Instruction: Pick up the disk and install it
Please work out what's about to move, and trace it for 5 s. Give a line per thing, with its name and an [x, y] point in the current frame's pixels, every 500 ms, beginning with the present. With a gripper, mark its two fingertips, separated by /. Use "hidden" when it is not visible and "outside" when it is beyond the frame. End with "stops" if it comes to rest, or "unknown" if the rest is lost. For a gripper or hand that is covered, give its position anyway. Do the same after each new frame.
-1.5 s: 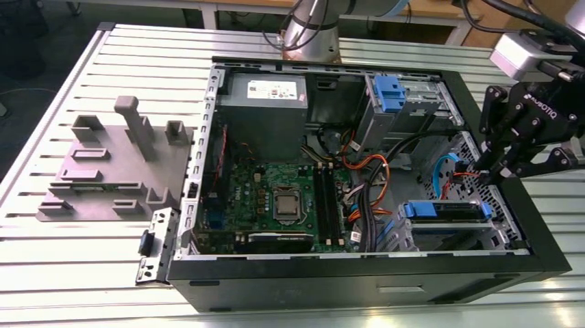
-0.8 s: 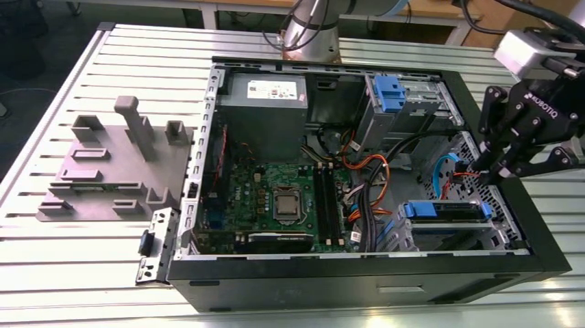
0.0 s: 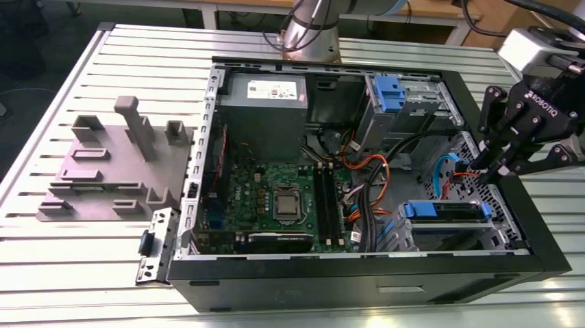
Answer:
gripper: [478, 169]/[488, 181] [478, 170]/[488, 182] [479, 171]/[489, 183] [479, 172]/[490, 184] [485, 179]/[489, 184] stops

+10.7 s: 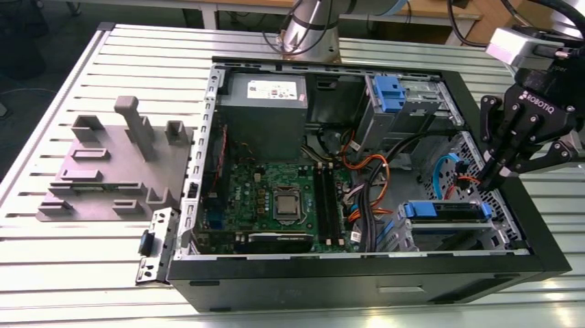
SATA power cable with black plug: [469, 181] [467, 182] [465, 183] [463, 184] [462, 185] [460, 187] [459, 188] stops
gripper: [487, 182]/[490, 186] [486, 183]/[490, 186] [485, 186]/[489, 189] [481, 186]/[485, 190] [475, 188]/[478, 192] [474, 191]/[477, 195] [472, 193]/[475, 197] [471, 194]/[474, 198] [470, 198]/[473, 202] [468, 198]/[471, 202] [466, 195]/[468, 199]

